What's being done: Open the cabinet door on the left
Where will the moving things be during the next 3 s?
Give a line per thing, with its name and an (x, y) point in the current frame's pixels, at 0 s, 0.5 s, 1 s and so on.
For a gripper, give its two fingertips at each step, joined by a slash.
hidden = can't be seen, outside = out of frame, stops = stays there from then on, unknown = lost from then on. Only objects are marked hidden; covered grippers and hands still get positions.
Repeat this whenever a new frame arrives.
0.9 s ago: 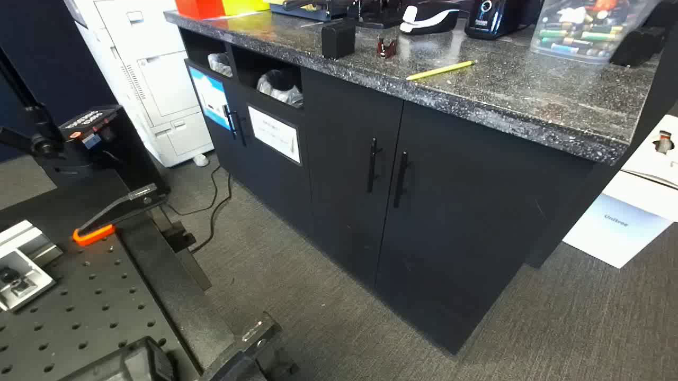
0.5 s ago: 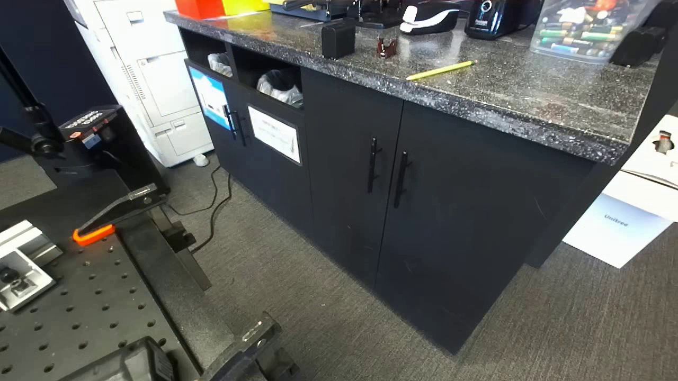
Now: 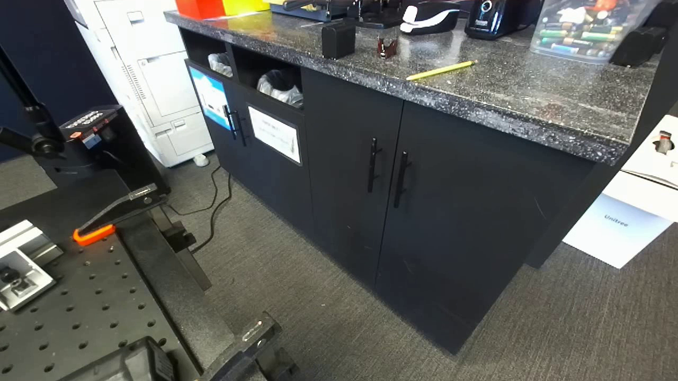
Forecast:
gripper: outside (221, 76)/(179, 62) (313, 191)/(283, 172) (356, 211)/(332, 192) (372, 191)/(351, 175) (380, 179)/(357, 164) (384, 175)/(366, 165)

